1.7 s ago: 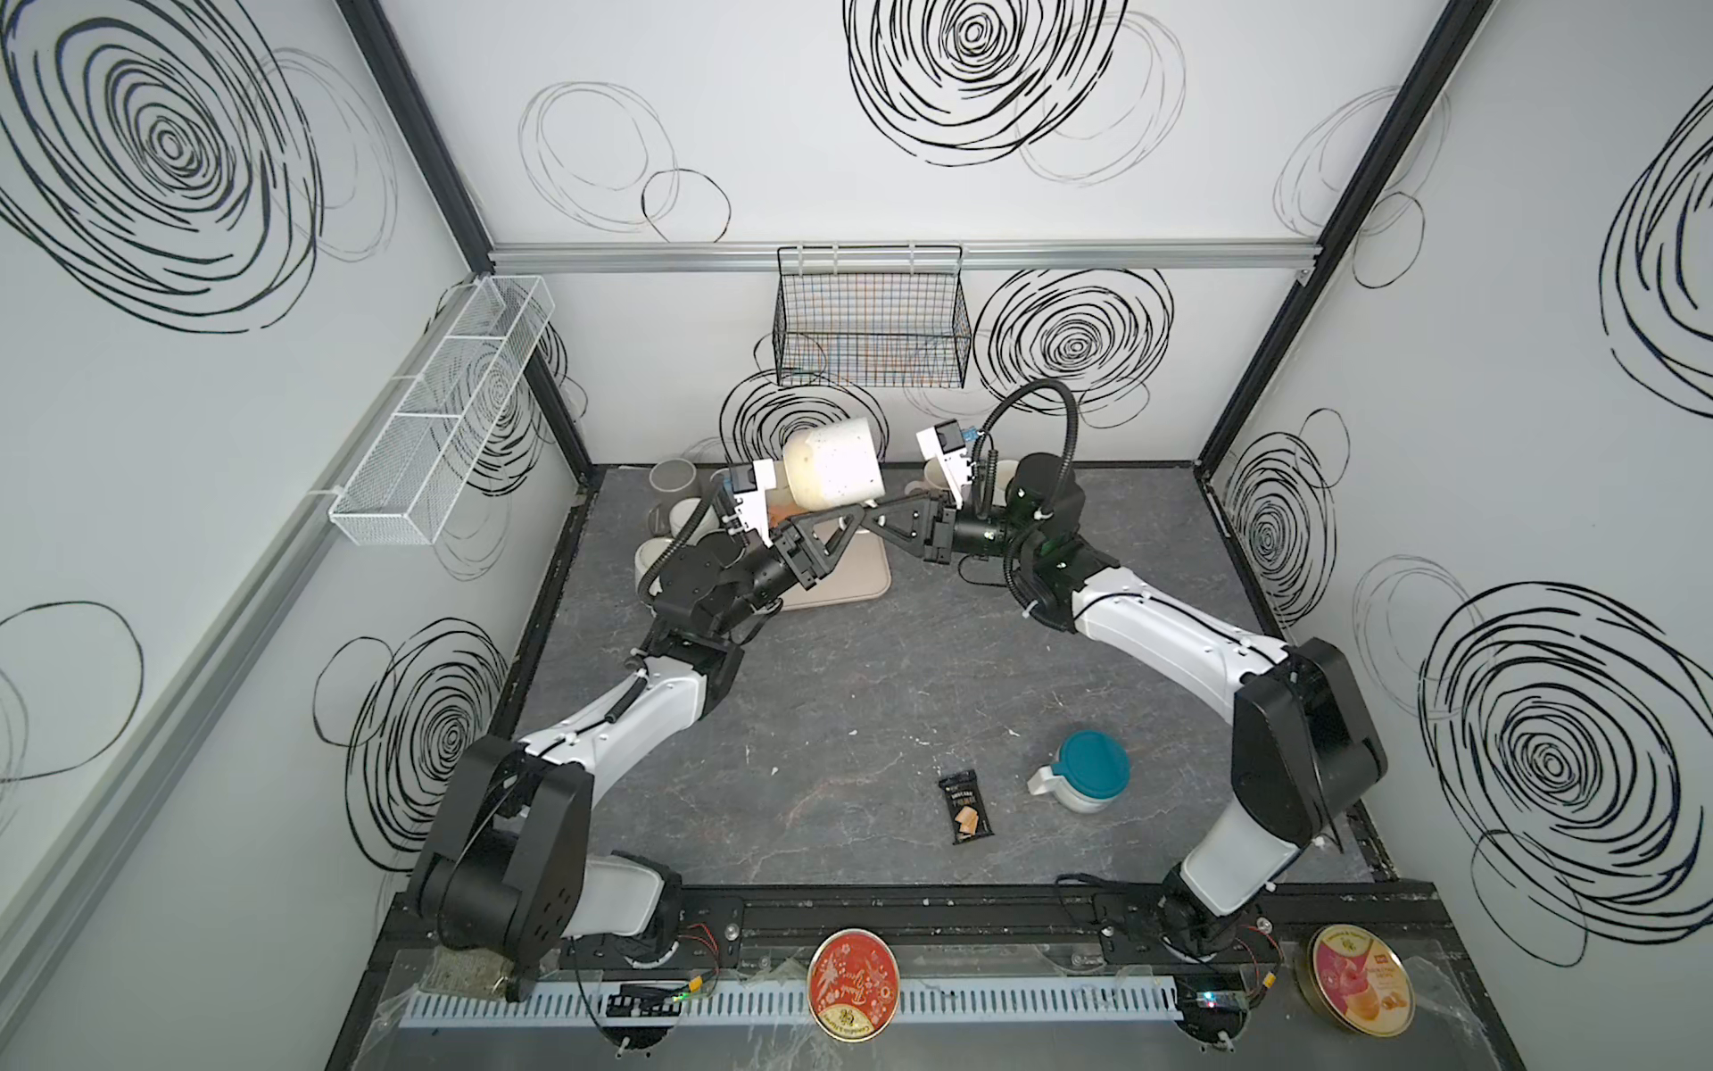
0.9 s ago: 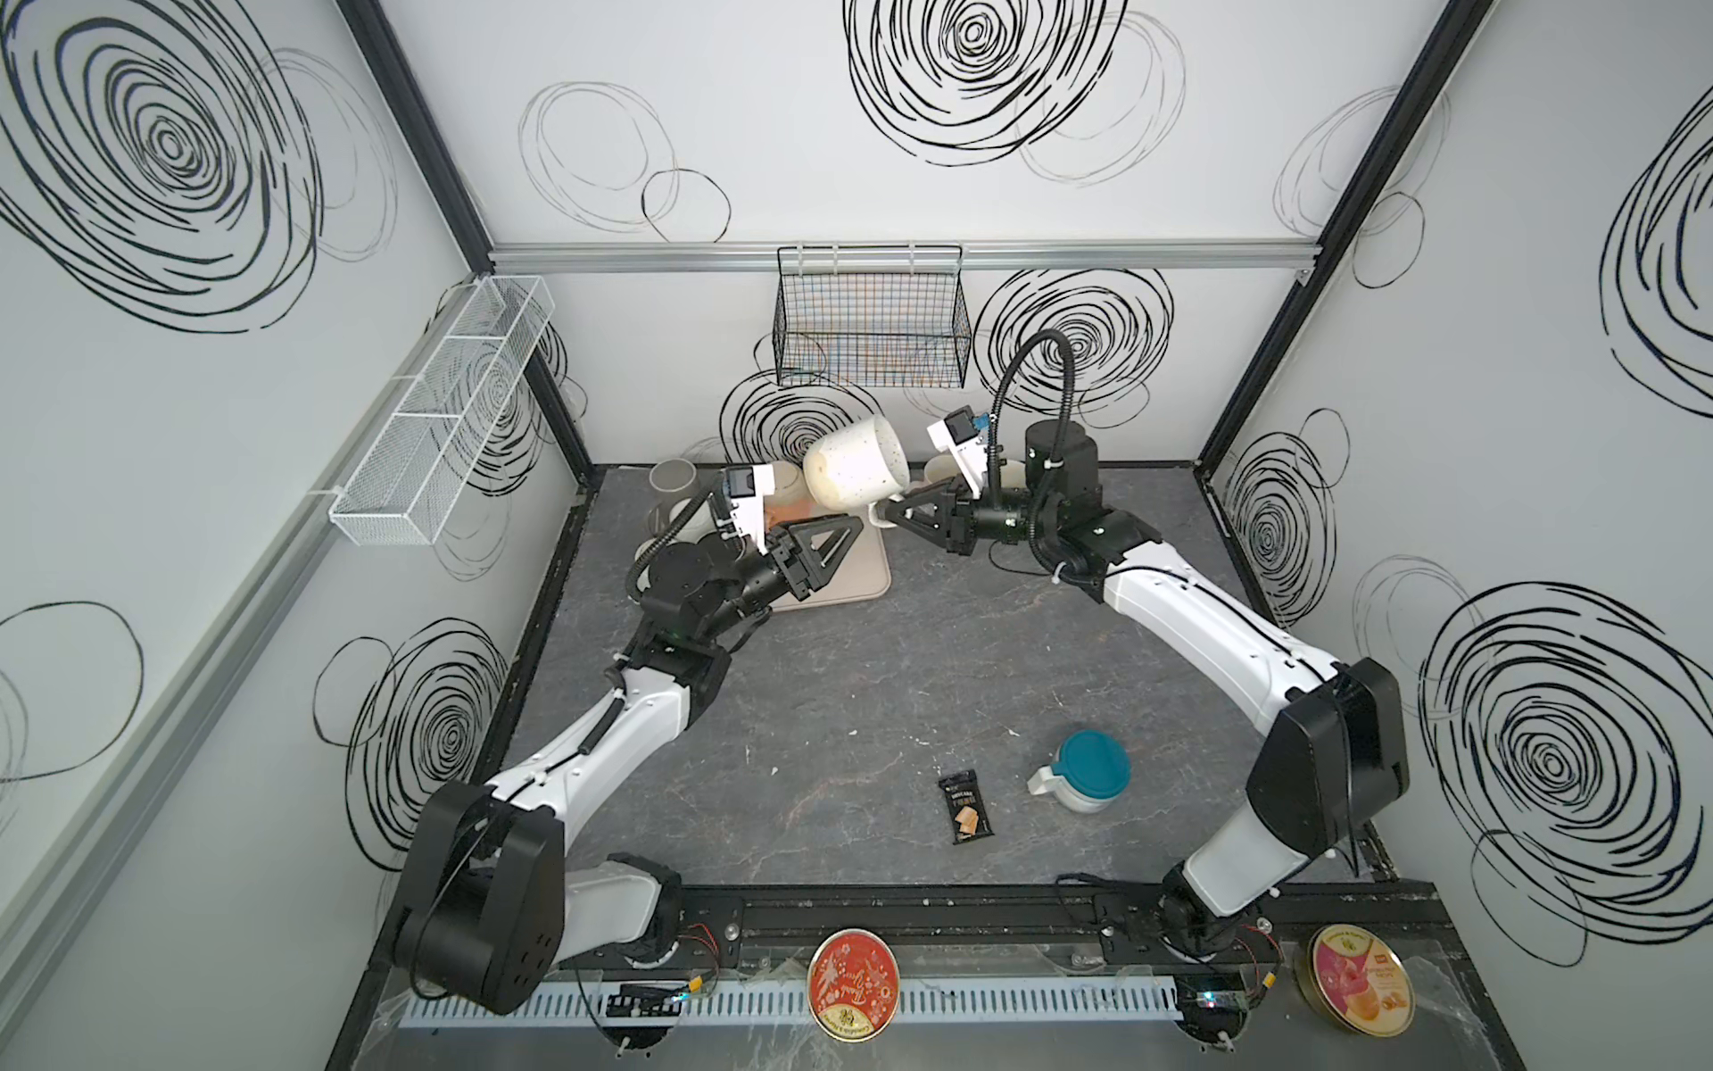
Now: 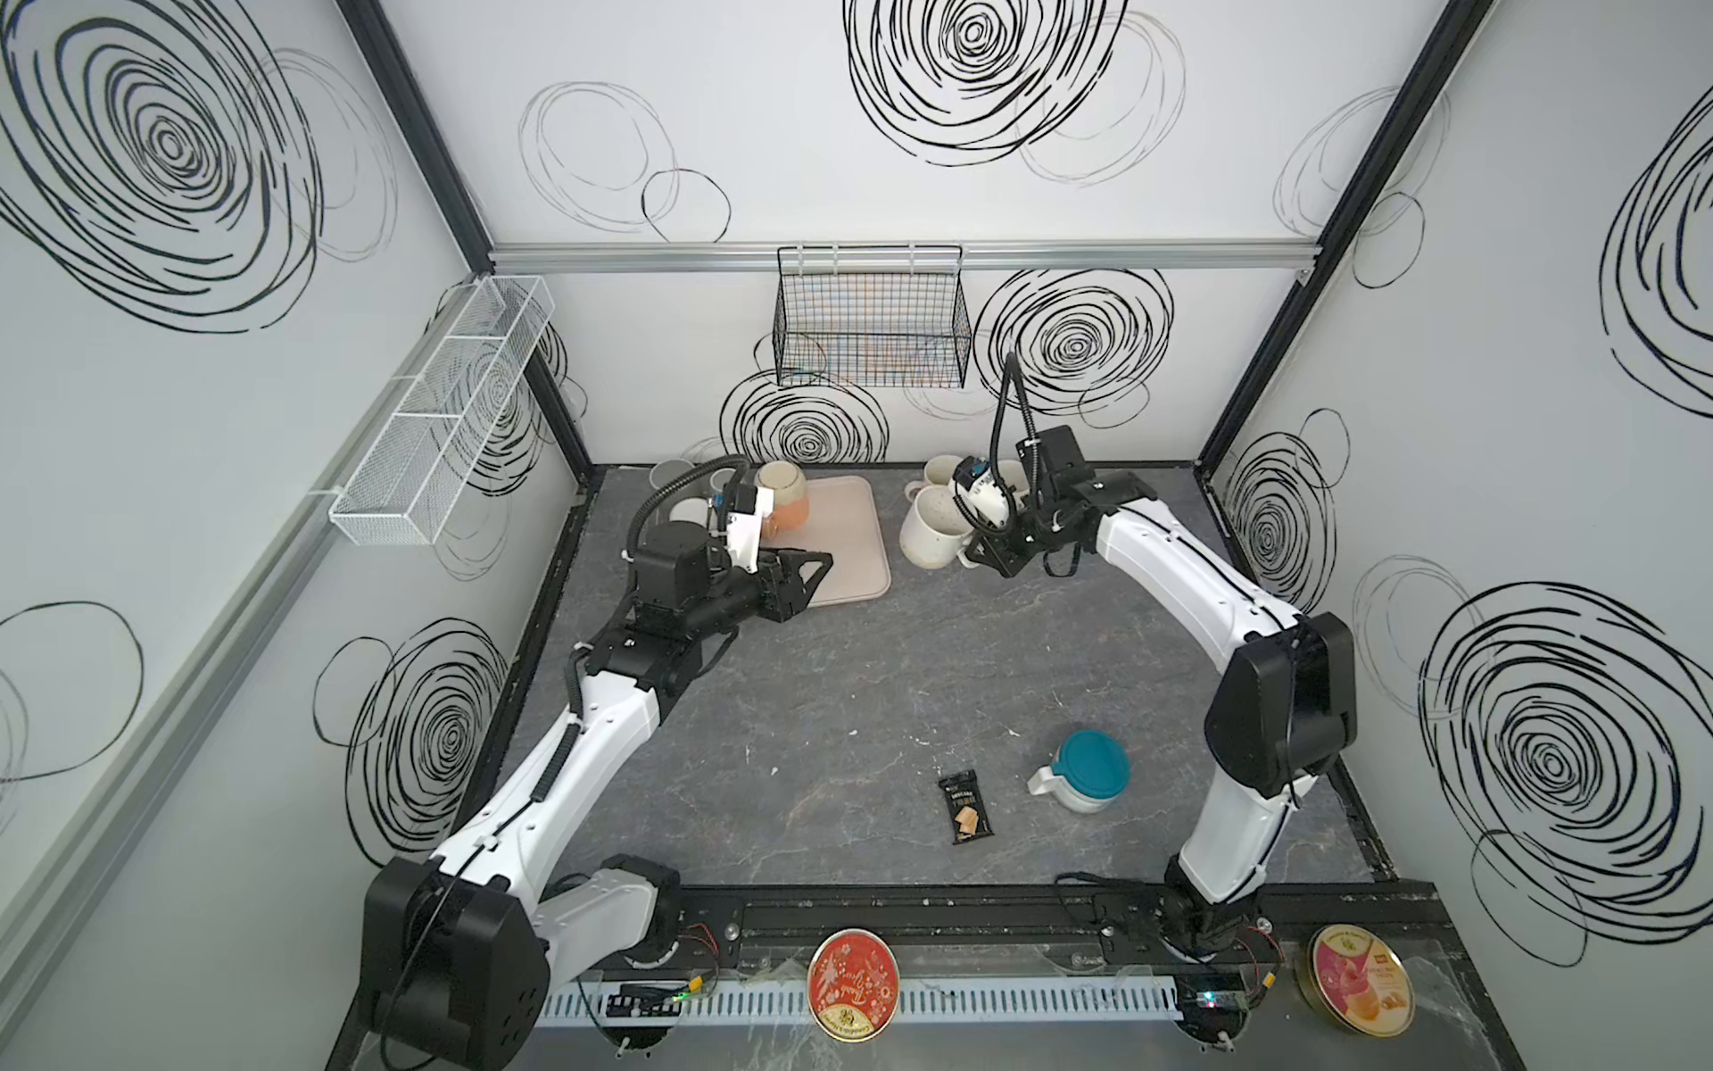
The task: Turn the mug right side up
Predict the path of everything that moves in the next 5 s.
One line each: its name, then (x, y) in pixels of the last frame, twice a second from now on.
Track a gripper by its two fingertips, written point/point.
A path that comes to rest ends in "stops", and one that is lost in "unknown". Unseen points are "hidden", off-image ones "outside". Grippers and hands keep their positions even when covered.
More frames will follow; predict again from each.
cream mug: (937, 530) (978, 543) (1020, 556) (1019, 550) (1015, 543) (1019, 538) stops
robot's left gripper: (805, 554)/(828, 558) (808, 566)/(833, 570) (847, 596)/(870, 600) (871, 591)/(894, 595) (871, 590)/(894, 594) (871, 589)/(894, 593) (870, 589)/(894, 592) (786, 557)/(815, 557) (673, 572)/(712, 569) (677, 585)/(709, 585) (711, 582)/(738, 585)
robot's right gripper: (969, 552)/(974, 546) (997, 567)/(1002, 561) (1050, 569)/(1055, 563) (1054, 571)/(1058, 565) (1048, 554)/(1052, 548) (1053, 541)/(1065, 522) (1058, 531)/(1071, 512) (1047, 520)/(1064, 499) (906, 552)/(922, 527) (863, 572)/(878, 552) (863, 589)/(877, 570)

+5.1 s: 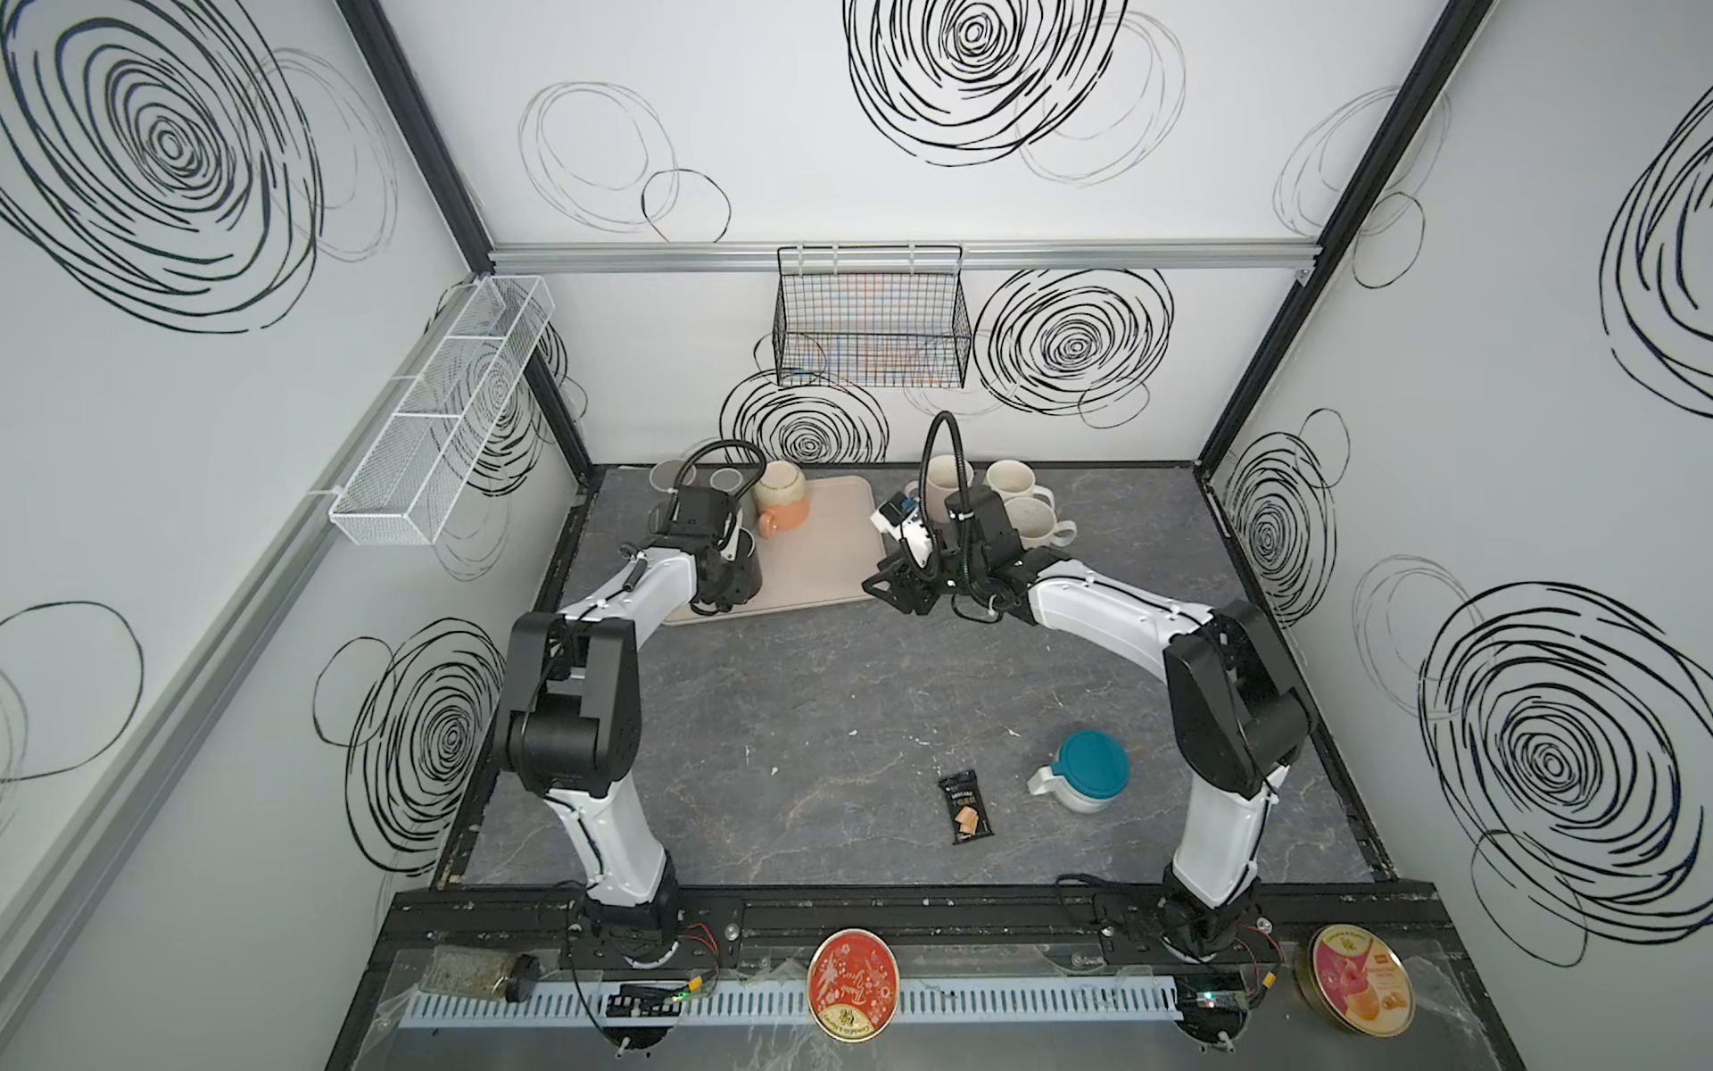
black mug: (731, 568) (757, 567) (788, 566) (807, 559) (801, 553) (787, 560) (784, 558) (780, 555) (793, 526) (790, 479) (804, 449)
robot's left gripper: (719, 582)/(742, 585) (745, 586)/(753, 588) (778, 588)/(787, 590) (797, 580)/(806, 581) (779, 575)/(787, 574) (774, 577)/(784, 578) (763, 571)/(787, 573) (772, 570)/(780, 571) (779, 557)/(788, 557) (773, 531)/(780, 530) (803, 487)/(806, 488)
robot's right gripper: (863, 589)/(877, 570) (863, 588)/(877, 570) (862, 581)/(878, 568) (864, 579)/(880, 570) (858, 567)/(873, 562) (840, 573)/(856, 572) (841, 577)/(857, 576) (845, 586)/(861, 585) (864, 545)/(881, 543) (870, 511)/(884, 508) (848, 512)/(856, 506)

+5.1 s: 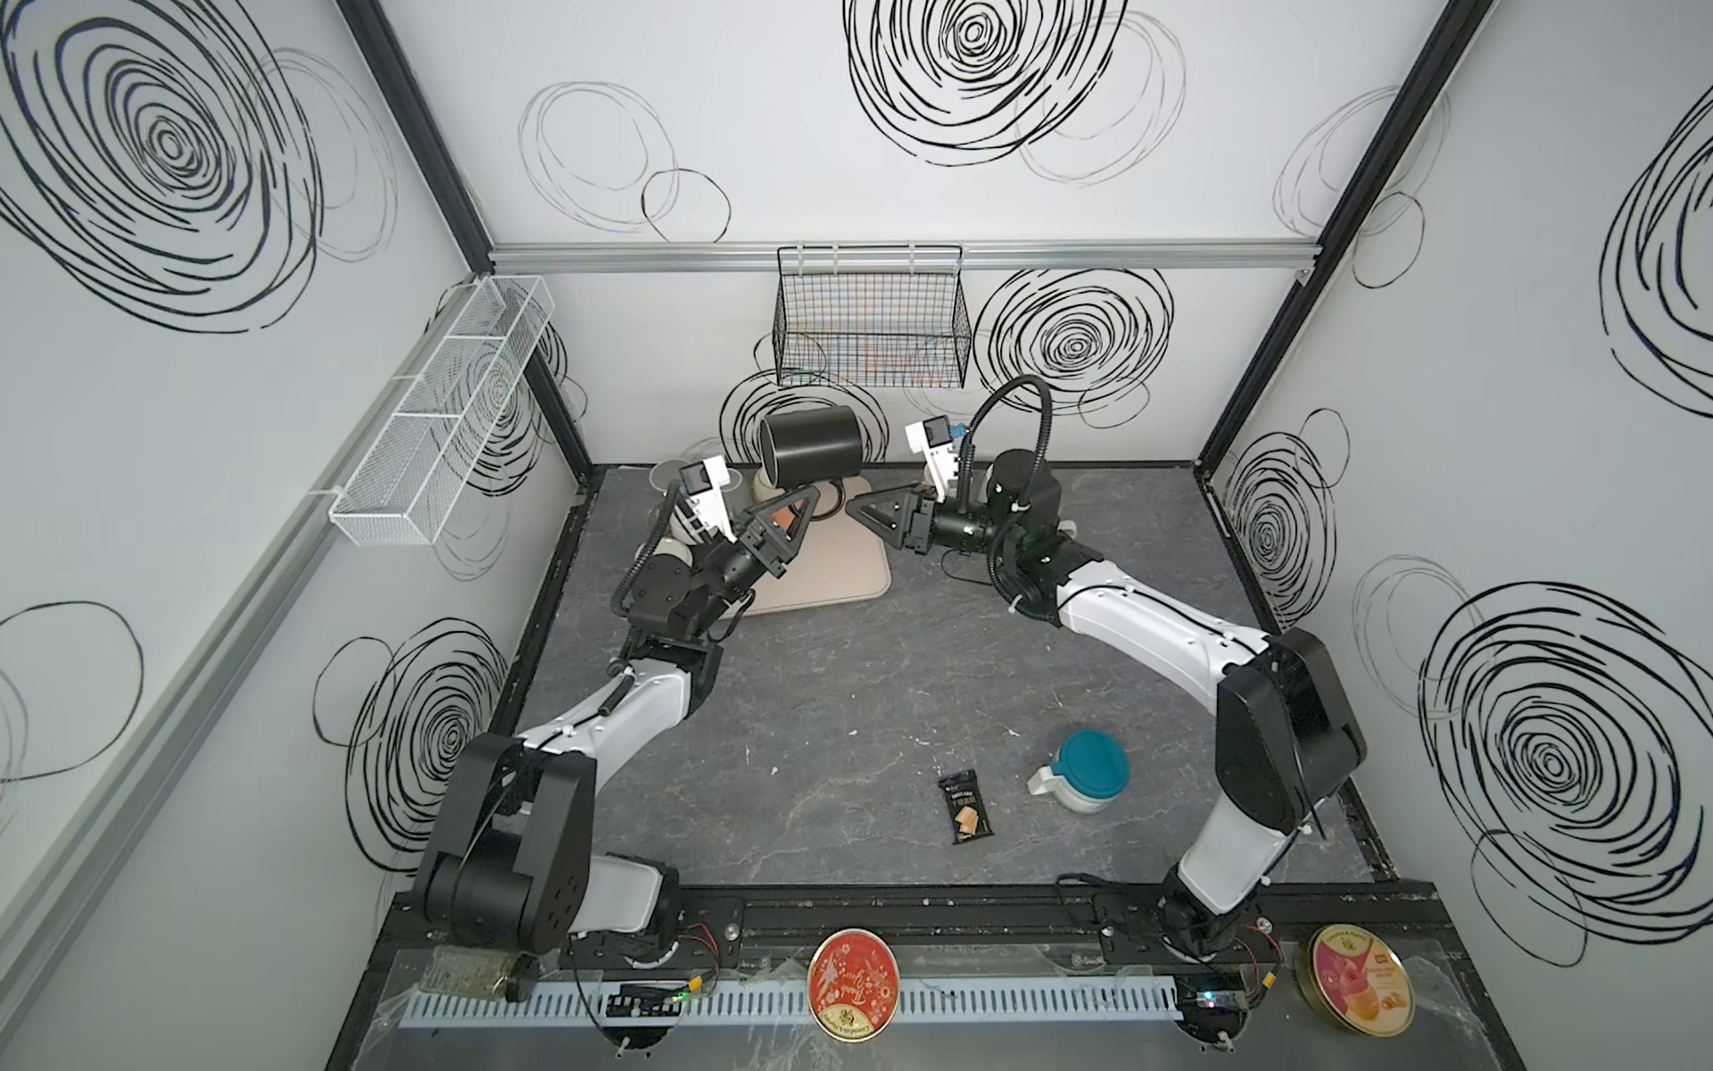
black mug: (811, 447) (830, 448) (829, 444) (824, 458) (833, 465) (866, 485) (913, 516) (968, 549) (1022, 582) stops
robot's left gripper: (809, 489)/(812, 489) (832, 489)/(834, 490) (832, 487)/(834, 488) (837, 496)/(842, 499) (831, 508)/(840, 512) (819, 519)/(833, 525) (828, 535)/(845, 538) (851, 567)/(867, 567) (896, 590)/(911, 589) stops
robot's right gripper: (847, 510)/(855, 503) (841, 495)/(846, 490) (841, 491)/(842, 489) (841, 505)/(842, 501) (858, 501)/(860, 496) (892, 516)/(896, 509) (947, 535)/(950, 525) (1007, 568)/(1011, 560) (1059, 594)/(1063, 586) (1058, 590)/(1062, 582) (1065, 583)/(1074, 562)

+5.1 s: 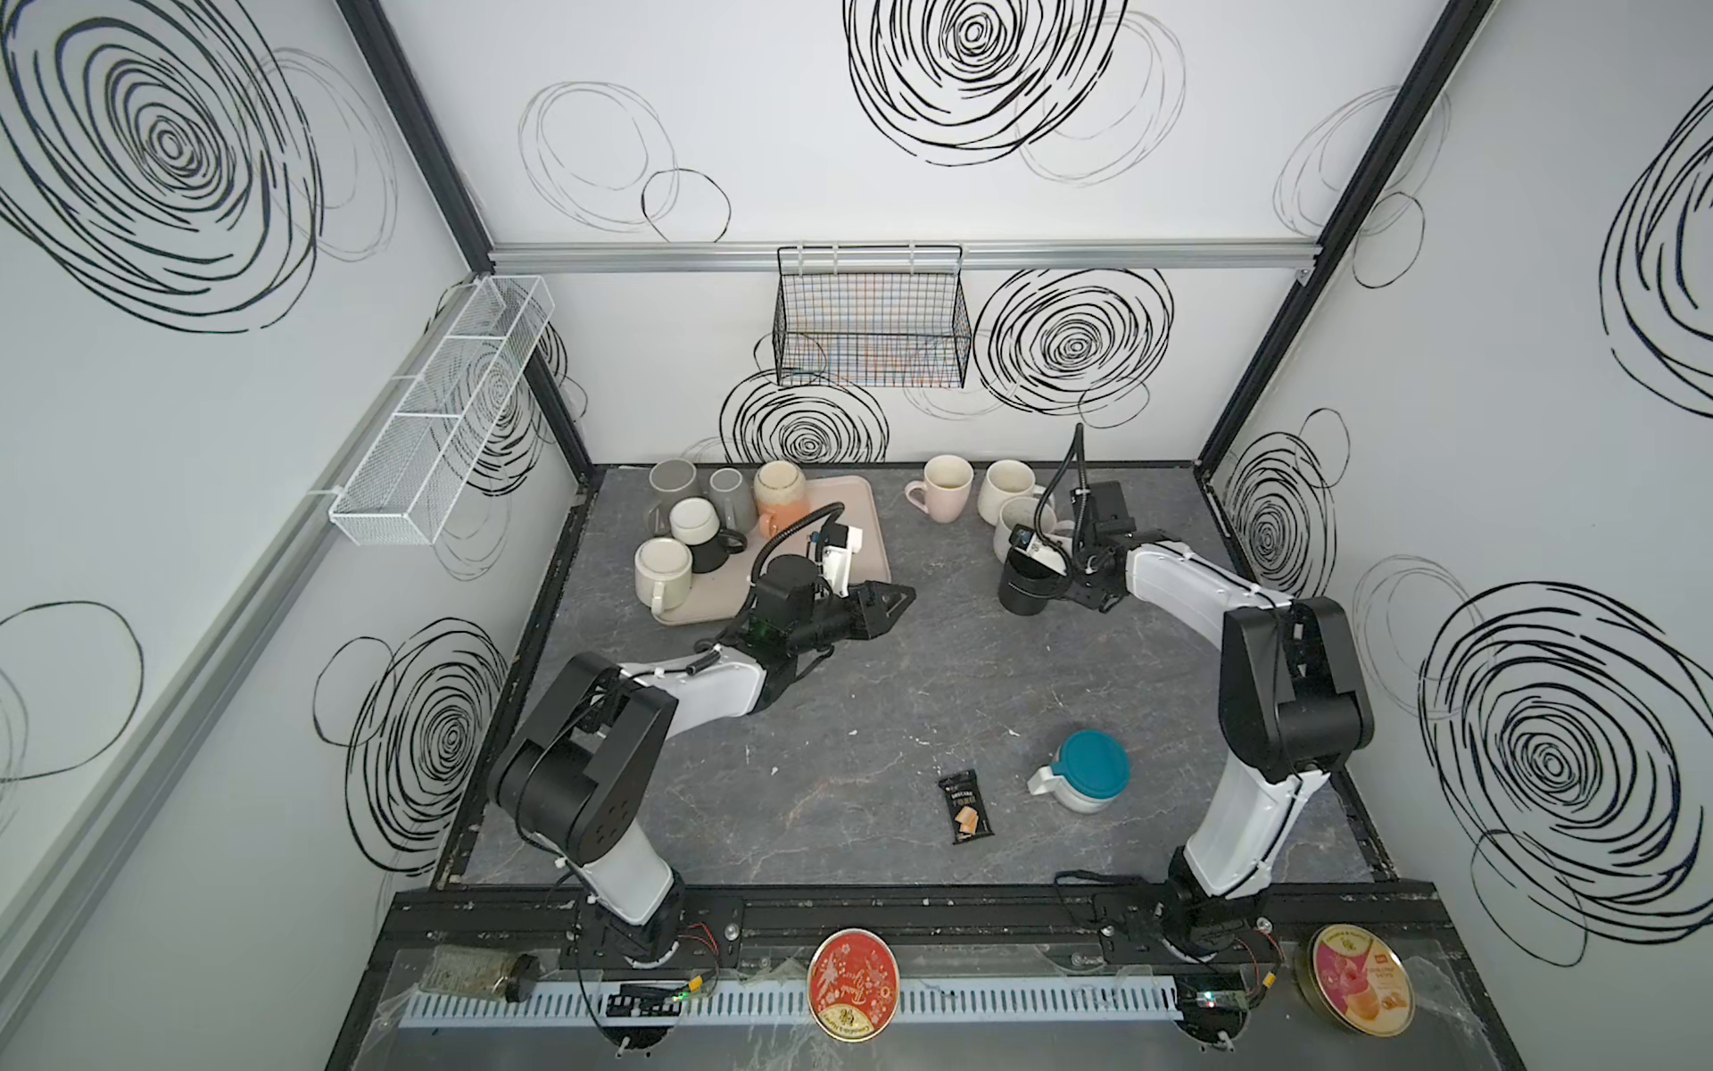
white mug with red interior: (664, 573) (664, 573) (664, 573) hidden hidden hidden hidden hidden hidden hidden (787, 545)
robot's left gripper: (901, 594)/(915, 593) (903, 596)/(917, 595) (868, 575)/(888, 574) (698, 539)/(738, 533) (635, 578)/(678, 570) (637, 589)/(672, 585) (652, 599)/(677, 598) (663, 599)/(672, 599) (693, 608)/(702, 608) (766, 594)/(774, 593) (795, 581)/(802, 579)
robot's right gripper: (1069, 582)/(1079, 559) (1083, 568)/(1094, 546) (1084, 573)/(1098, 551) (989, 552)/(1007, 524) (848, 586)/(868, 557) (824, 586)/(844, 562) (822, 594)/(842, 571) (824, 599)/(843, 576) (831, 600)/(851, 578) (864, 557)/(885, 551) (867, 560)/(884, 564)

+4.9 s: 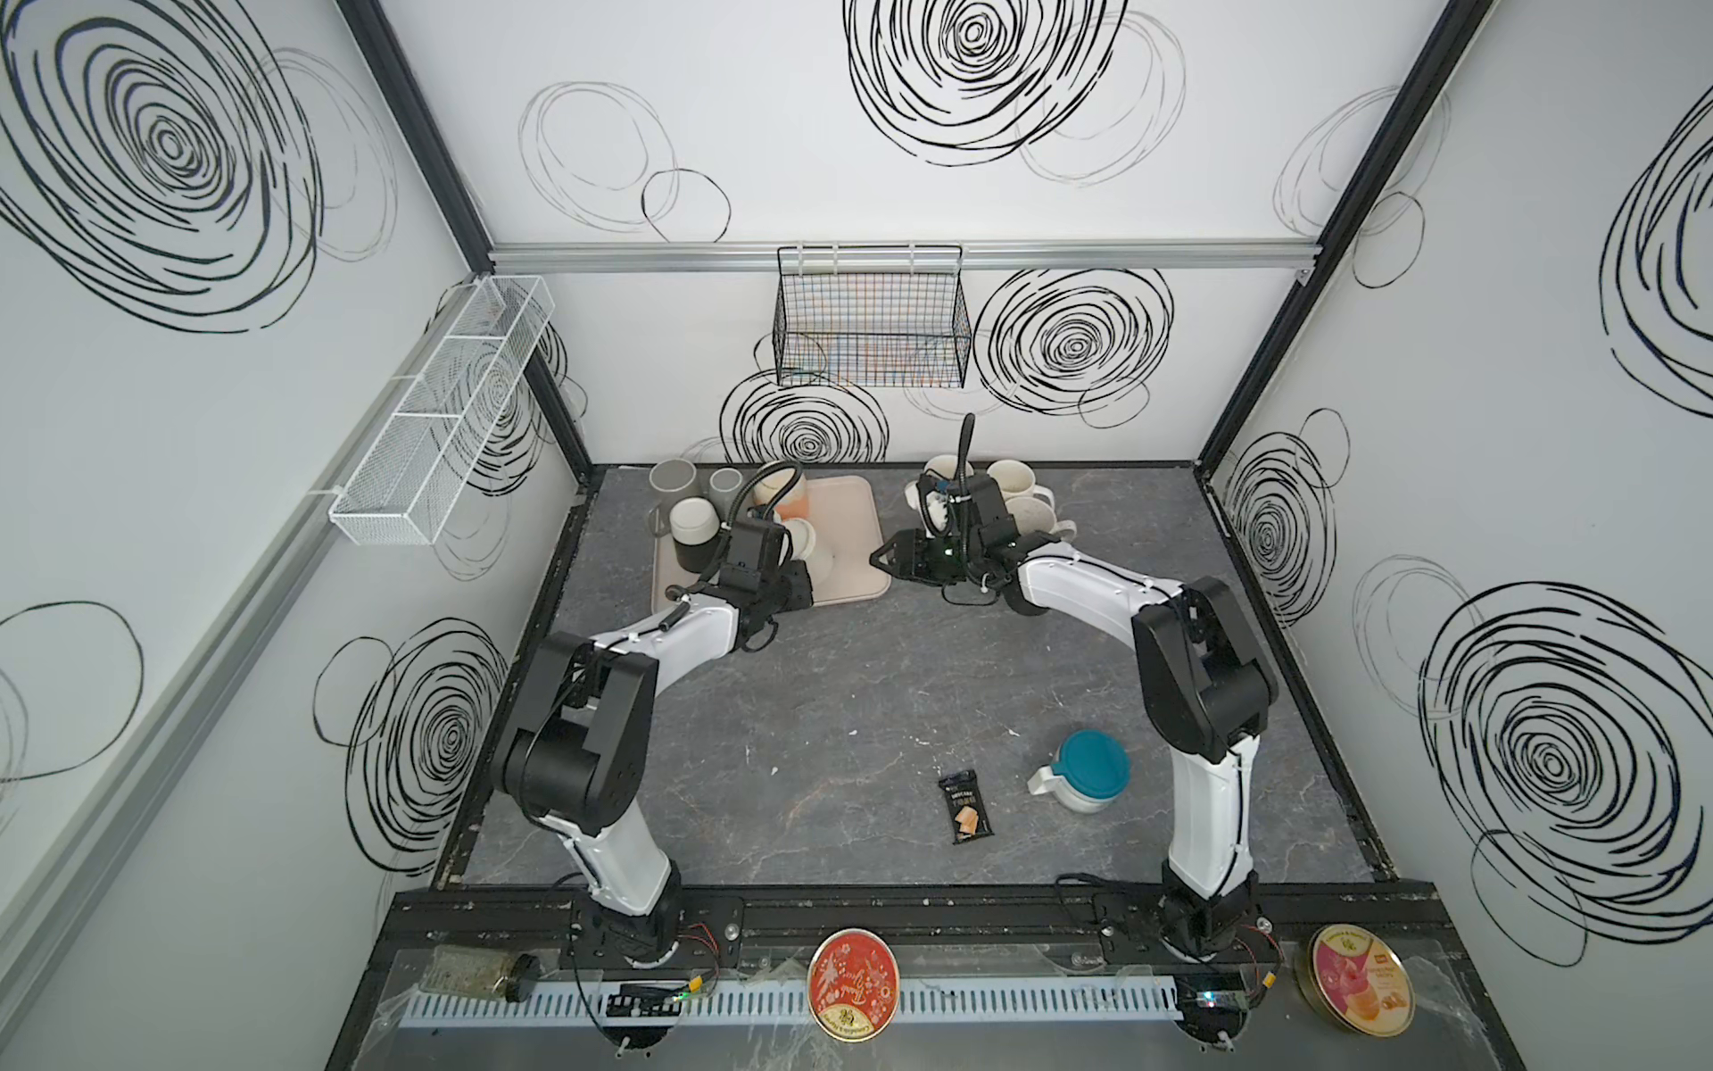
white mug with red interior: (787, 552) (789, 517) (791, 482) (793, 468) (795, 466) (797, 460) (794, 457) (788, 452) (785, 451) (799, 451) (858, 472)
robot's left gripper: (791, 579)/(799, 578) (793, 559)/(799, 556) (794, 517)/(797, 514) (795, 507)/(797, 504) (799, 506)/(800, 503) (803, 503)/(804, 500) (801, 504)/(802, 501) (802, 500)/(803, 496) (794, 501)/(799, 497) (778, 498)/(794, 499) (770, 524)/(792, 525)
robot's right gripper: (871, 561)/(888, 565) (859, 553)/(872, 560) (836, 533)/(845, 539) (825, 516)/(830, 521) (812, 507)/(816, 510) (811, 499)/(813, 501) (809, 498)/(810, 499) (809, 492)/(809, 492) (808, 492)/(808, 491) (822, 488)/(823, 483) (883, 495)/(885, 487)

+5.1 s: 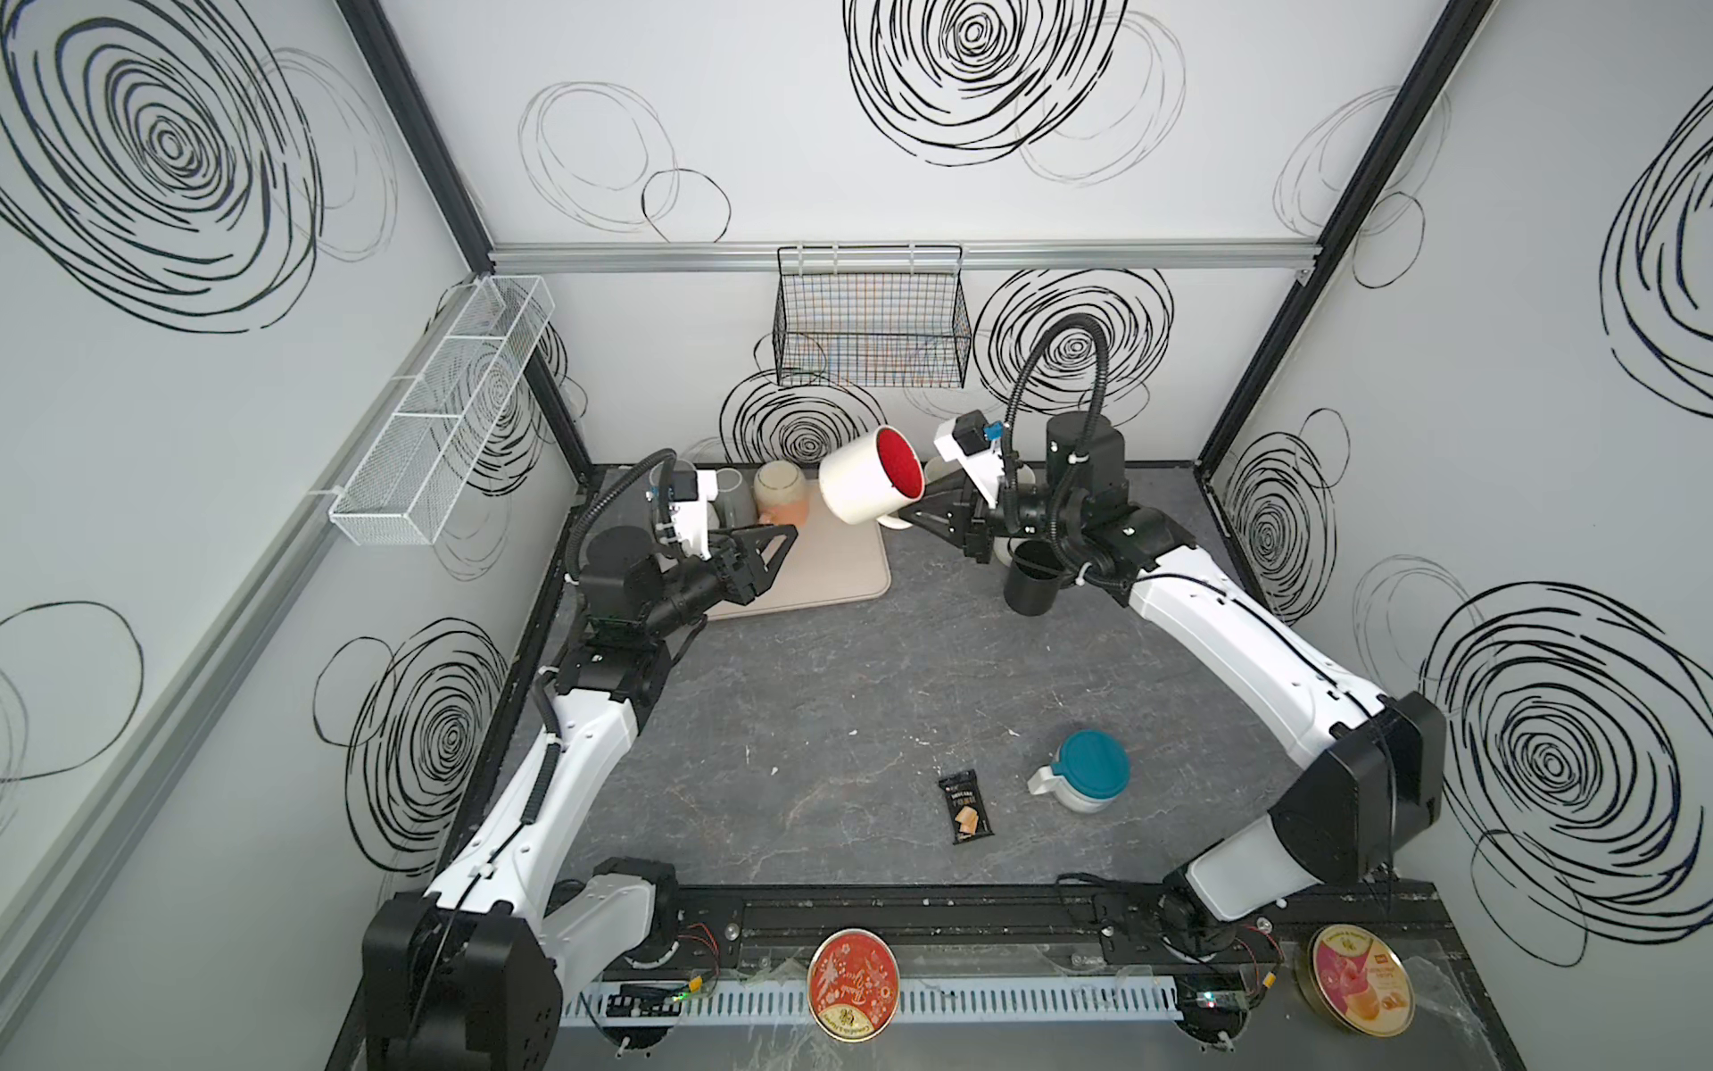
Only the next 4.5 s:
white mug with red interior: (870, 477) (948, 547) (994, 596) (1020, 628) (1032, 631) (1042, 627) stops
robot's left gripper: (772, 528)/(791, 529) (834, 565)/(853, 567) (895, 597)/(914, 601) (915, 609)/(934, 614) (928, 621)/(946, 625) (935, 626)/(955, 630) (946, 625)/(967, 629) (950, 630)/(972, 634) (960, 628)/(982, 632) (918, 597)/(942, 600)
robot's right gripper: (901, 510)/(904, 502) (980, 585)/(983, 577) (1025, 617)/(1028, 609) (1053, 644)/(1055, 635) (1082, 651)/(1085, 643) (1083, 643)/(1085, 635) (1080, 638)/(1085, 620) (1090, 637)/(1099, 607) (1095, 619)/(1104, 591) (1104, 585)/(1122, 556)

